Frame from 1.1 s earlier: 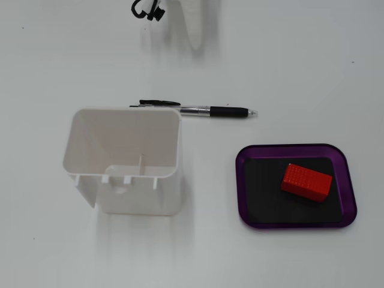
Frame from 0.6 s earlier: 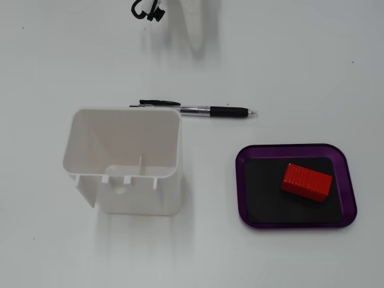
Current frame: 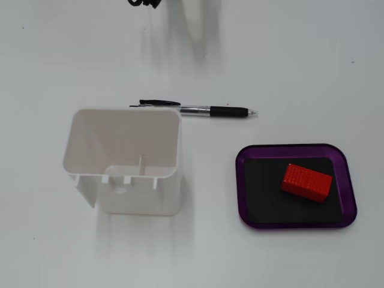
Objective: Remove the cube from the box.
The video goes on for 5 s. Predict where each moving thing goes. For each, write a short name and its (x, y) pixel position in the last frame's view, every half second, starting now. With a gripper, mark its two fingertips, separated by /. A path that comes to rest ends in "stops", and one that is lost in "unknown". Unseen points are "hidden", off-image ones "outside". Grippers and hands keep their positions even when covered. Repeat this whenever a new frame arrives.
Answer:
red block: (307, 182) (307, 182) (307, 182) (306, 184) (305, 185) (304, 187) (304, 187) (305, 183) (306, 178) (308, 149) (314, 91)
white robot gripper: (196, 38)/(196, 40) (238, 27)/(239, 38) (292, 102)/(292, 121) (298, 139)/(296, 141) (303, 177)/(301, 161) (306, 206)/(304, 178) (300, 207)/(299, 178) (299, 201)/(299, 176) (299, 193)/(299, 173) (301, 163)/(300, 145) (307, 104)/(305, 88)

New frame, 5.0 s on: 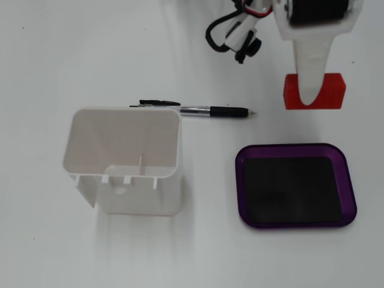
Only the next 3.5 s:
red block: (314, 91) (256, 23) (221, 44) (216, 56) (214, 52) stops
white robot gripper: (307, 104)/(305, 88) (251, 34)/(251, 23) (217, 53)/(217, 41) (210, 63)/(210, 50) (208, 56)/(208, 44) outside outside (164, 42)/(165, 45)

